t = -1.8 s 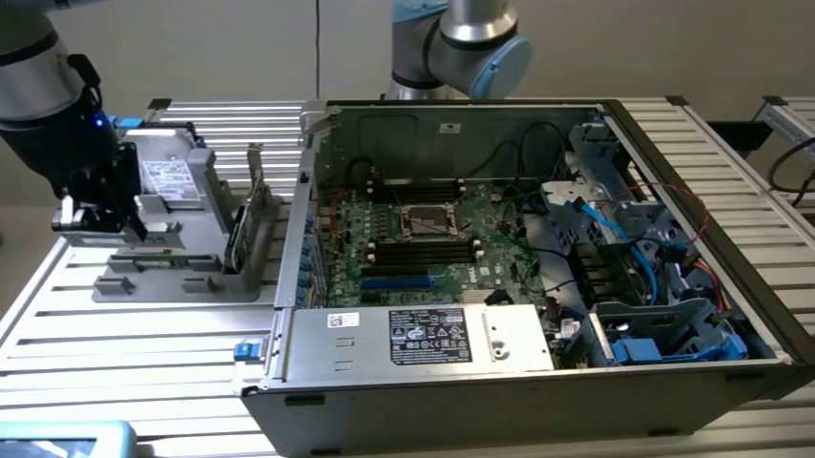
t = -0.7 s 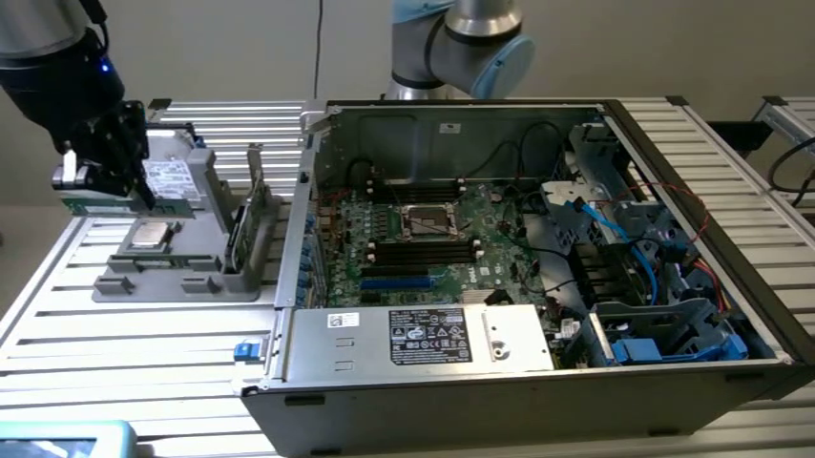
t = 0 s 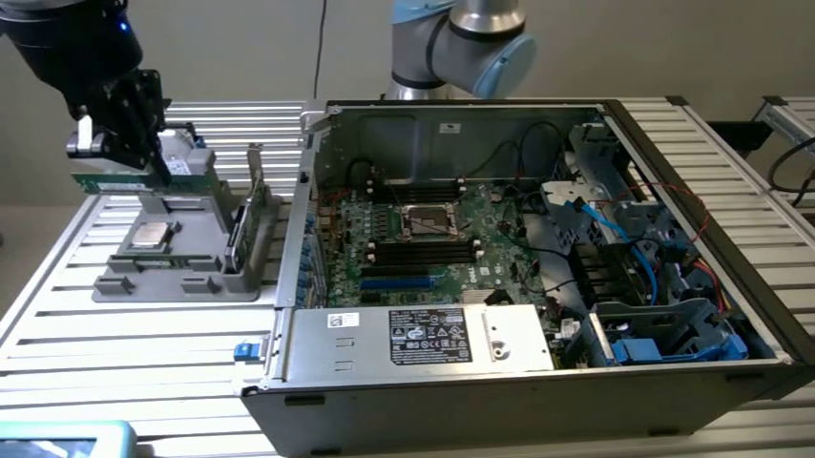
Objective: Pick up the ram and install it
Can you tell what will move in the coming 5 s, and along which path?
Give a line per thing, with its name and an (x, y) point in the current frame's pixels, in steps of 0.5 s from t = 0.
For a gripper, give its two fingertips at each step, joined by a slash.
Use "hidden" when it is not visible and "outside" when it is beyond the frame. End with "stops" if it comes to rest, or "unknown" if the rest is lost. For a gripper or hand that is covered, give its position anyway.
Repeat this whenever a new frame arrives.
green RAM stick: (145, 184) (155, 166) (168, 149) (184, 135) (208, 132) (234, 131) (259, 131) (285, 131) (311, 131) (335, 132) (358, 132)
gripper: (162, 181)/(160, 184) (174, 163)/(173, 165) (189, 144)/(188, 146) (209, 131)/(208, 133) (233, 129)/(232, 131) (258, 129)/(258, 131) (283, 129)/(283, 131) (308, 129)/(308, 131) (332, 129)/(332, 131) (357, 129)/(357, 131) (380, 131)/(380, 133)

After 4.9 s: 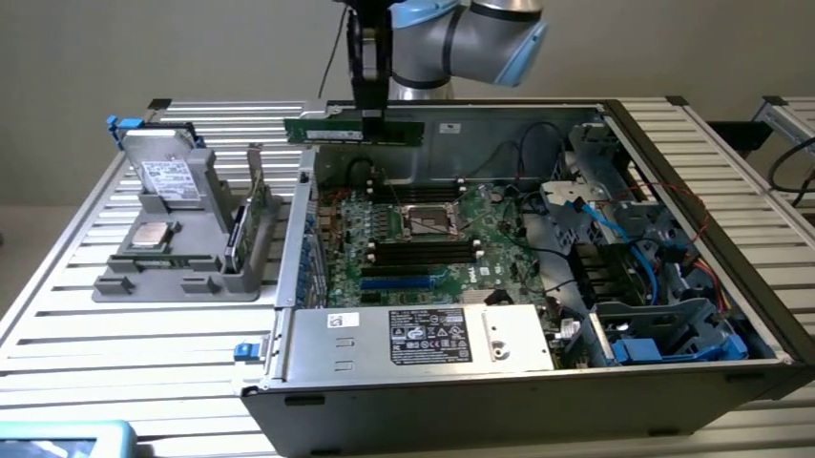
green RAM stick: (354, 132) (371, 132) (389, 132) (400, 133) (409, 133) (415, 134) (420, 134) (425, 135) (425, 134) (424, 139) (424, 146)
gripper: (376, 130)/(376, 132) (399, 132)/(399, 134) (409, 130)/(409, 132) (416, 129)/(416, 131) (428, 131)/(428, 133) (437, 132)/(438, 134) (442, 132)/(443, 134) (443, 132)/(443, 133) (441, 131)/(442, 132) (440, 137)/(441, 139) (440, 144)/(440, 145)

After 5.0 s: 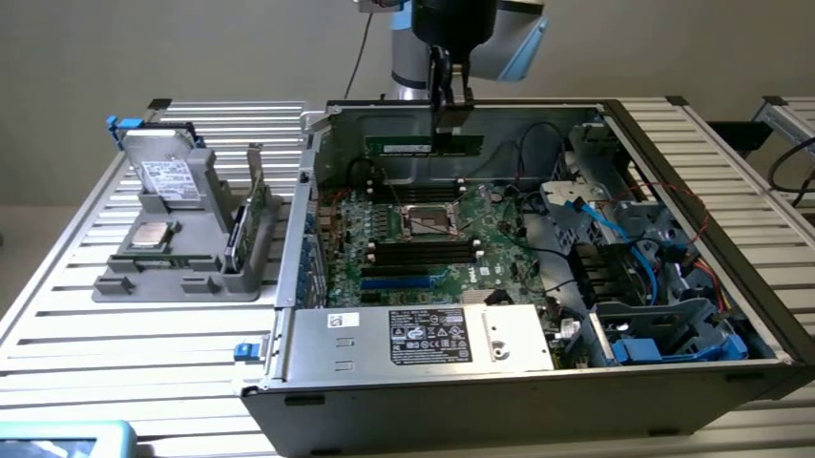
green RAM stick: (424, 146) (424, 152) (424, 157) (424, 163) (424, 164) (424, 166) (424, 167) (424, 169) (425, 173) (425, 178) (425, 183)
gripper: (440, 144)/(440, 145) (439, 150)/(439, 152) (438, 155)/(439, 156) (439, 160)/(440, 162) (440, 162)/(441, 164) (440, 162)/(441, 164) (441, 164)/(441, 166) (441, 166)/(441, 168) (441, 169)/(442, 171) (441, 174)/(441, 176) (440, 180)/(441, 182)

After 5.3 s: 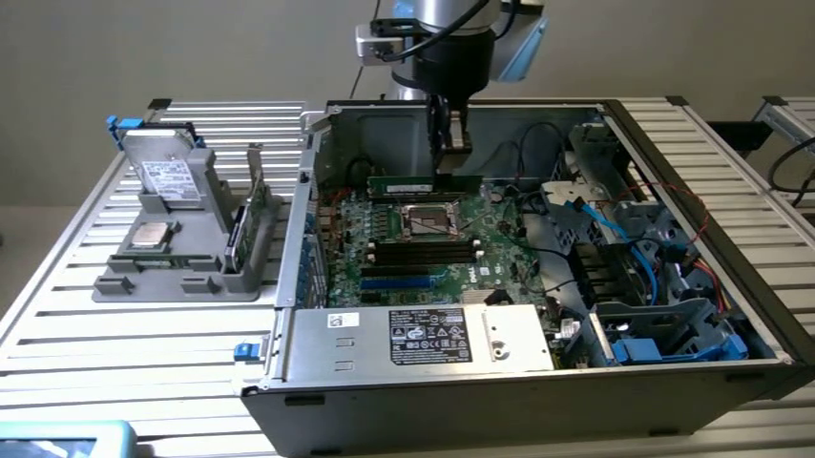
green RAM stick: (425, 186) (426, 192) (427, 197) (428, 201) (429, 207) (429, 212) (429, 217) (429, 220) (429, 224) (429, 228) (429, 231)
gripper: (441, 183)/(441, 185) (442, 189)/(443, 191) (442, 195)/(442, 197) (442, 200)/(443, 202) (443, 205)/(443, 207) (443, 210)/(443, 212) (443, 215)/(443, 217) (442, 220)/(442, 222) (442, 224)/(442, 226) stops

